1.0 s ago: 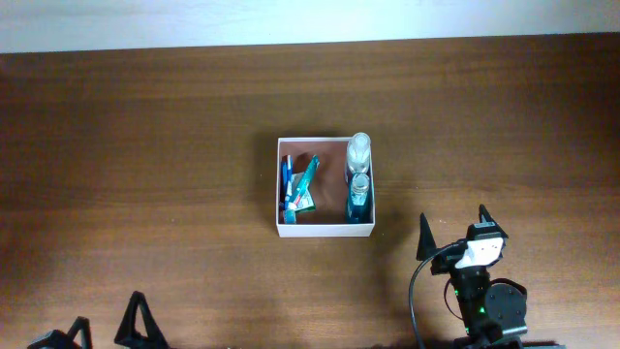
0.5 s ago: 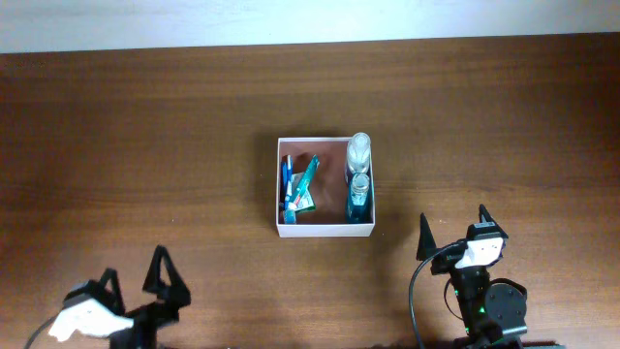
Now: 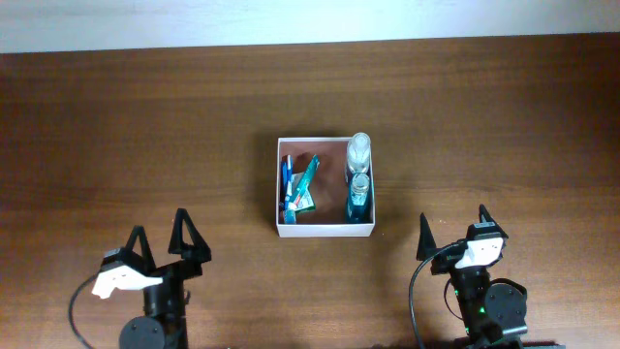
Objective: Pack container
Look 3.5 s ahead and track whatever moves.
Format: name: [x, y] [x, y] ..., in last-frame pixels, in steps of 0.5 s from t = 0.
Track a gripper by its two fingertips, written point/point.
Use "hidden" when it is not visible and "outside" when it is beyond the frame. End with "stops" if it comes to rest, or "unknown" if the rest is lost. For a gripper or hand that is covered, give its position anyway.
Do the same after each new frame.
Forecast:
robot's left gripper: [141, 226]/[181, 211] [142, 229]/[187, 213] [136, 230]/[188, 216] [155, 223]/[209, 220] stops

